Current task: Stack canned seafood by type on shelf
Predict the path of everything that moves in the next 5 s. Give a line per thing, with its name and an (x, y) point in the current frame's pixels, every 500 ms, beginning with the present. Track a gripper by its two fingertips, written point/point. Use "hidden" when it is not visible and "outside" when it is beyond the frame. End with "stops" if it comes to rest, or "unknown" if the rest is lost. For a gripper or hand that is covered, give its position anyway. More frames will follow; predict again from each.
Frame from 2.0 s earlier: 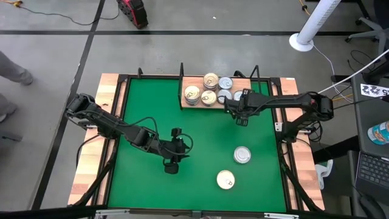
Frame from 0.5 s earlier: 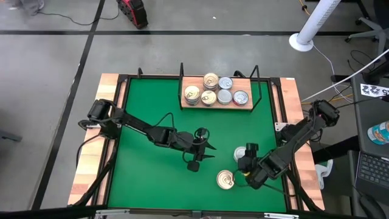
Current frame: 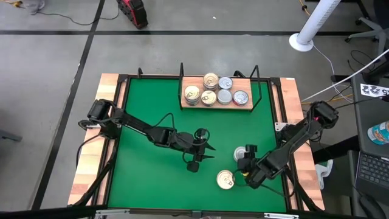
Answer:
silver-lidded can: (242, 155) (240, 154) (239, 152) (236, 151) (228, 151) (220, 150) (214, 150) (210, 151) stops
robot's left gripper: (215, 151)/(214, 157) (215, 151)/(214, 157) (215, 151)/(214, 157) (215, 153)/(213, 159) (213, 154)/(211, 160) (212, 154)/(210, 161) (203, 151)/(200, 157) (203, 149)/(200, 156) (204, 151)/(199, 159) (209, 150)/(204, 159) (207, 153)/(205, 158)
robot's right gripper: (242, 170)/(242, 161) (240, 166)/(240, 160) (239, 161)/(239, 158) (236, 160)/(236, 160) (231, 163)/(231, 163) (220, 157)/(220, 157) (210, 156)/(210, 156) stops

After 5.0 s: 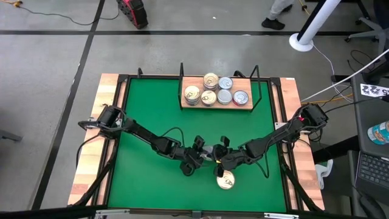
silver-lidded can: (209, 153) (210, 153) (215, 148) (224, 123) (225, 103) (227, 99) (226, 97) stops
robot's left gripper: (207, 153)/(205, 158) (208, 153)/(205, 158) (213, 148)/(211, 153) (222, 124)/(221, 129) (223, 103)/(222, 109) (228, 100)/(228, 106) (226, 98)/(225, 104) (224, 95)/(223, 101) (223, 93)/(222, 99) (224, 95)/(223, 101) (224, 93)/(223, 102)
robot's right gripper: (207, 156)/(207, 156) (207, 160)/(208, 155) (224, 148)/(225, 142) (230, 141)/(231, 135) (229, 135)/(231, 129) stops

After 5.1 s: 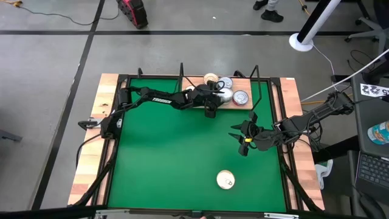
robot's left gripper: (224, 93)/(224, 103) (225, 93)/(225, 102) (227, 92)/(227, 101) (226, 93)/(225, 102) (225, 91)/(226, 101) (231, 129)/(229, 138) (222, 169)/(217, 177) (219, 183)/(214, 189) (220, 178)/(216, 183) (219, 180)/(214, 184) (220, 176)/(217, 178)
robot's right gripper: (229, 134)/(231, 128) (229, 134)/(231, 128) (229, 134)/(231, 128) (229, 134)/(231, 128) (229, 134)/(231, 128) (229, 154)/(229, 148) (230, 161)/(230, 155) (227, 162)/(227, 156) stops

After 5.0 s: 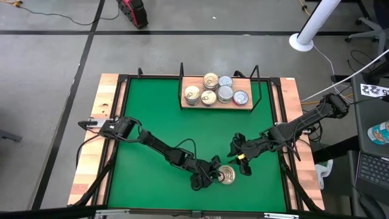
gold-lidded can: (226, 175) (226, 155) (225, 139) (224, 138) (224, 138) (224, 137) (224, 135) (222, 134) stops
robot's left gripper: (220, 176)/(217, 178) (222, 163)/(222, 163) (224, 147)/(224, 147) (224, 145)/(224, 145) (224, 145)/(224, 145) (225, 145)/(225, 145) (226, 144)/(226, 144) (224, 139)/(224, 139) (223, 139)/(223, 139) (224, 137)/(224, 137) (224, 135)/(224, 135)
robot's right gripper: (228, 164)/(228, 158) (229, 164)/(228, 158) (234, 153)/(234, 147) (234, 154)/(234, 148) (234, 153)/(234, 147) (233, 153)/(234, 145) (232, 154)/(231, 142) (229, 149)/(229, 138) (228, 145)/(228, 134) stops

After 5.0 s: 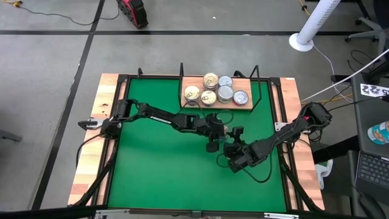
gold-lidded can: (221, 133) (221, 133) (221, 133) (221, 133) (220, 133) (215, 131) (211, 120) (210, 103) (209, 96) stops
robot's left gripper: (224, 135)/(224, 135) (224, 135)/(224, 135) (224, 135)/(224, 135) (224, 136)/(224, 136) (224, 134)/(223, 138) (204, 124)/(204, 129) (181, 125)/(181, 125) (178, 132)/(178, 132) (180, 133)/(180, 133) stops
robot's right gripper: (226, 143)/(227, 133) (225, 144)/(226, 133) (224, 140)/(225, 131) (224, 138)/(225, 131) (224, 138)/(225, 132) (219, 140)/(219, 133) (213, 129)/(213, 123) (214, 108)/(214, 102) (213, 101)/(213, 95) stops

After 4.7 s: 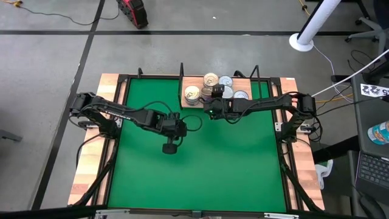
robot's left gripper: (181, 136)/(181, 136) (181, 136)/(181, 136) (181, 136)/(181, 136) (181, 137)/(181, 137) (181, 137)/(181, 138) (179, 135)/(179, 135) (161, 121)/(161, 121) (161, 122)/(161, 122) (156, 119)/(156, 119) (153, 119)/(153, 119) (153, 119)/(153, 119)
robot's right gripper: (212, 100)/(212, 93) (212, 102)/(212, 92) (212, 102)/(212, 91) (210, 101)/(209, 90) (210, 104)/(209, 92) (212, 102)/(211, 90) (235, 111)/(237, 97) (240, 130)/(242, 117) (249, 130)/(250, 118) (247, 132)/(247, 121) (247, 139)/(245, 127)

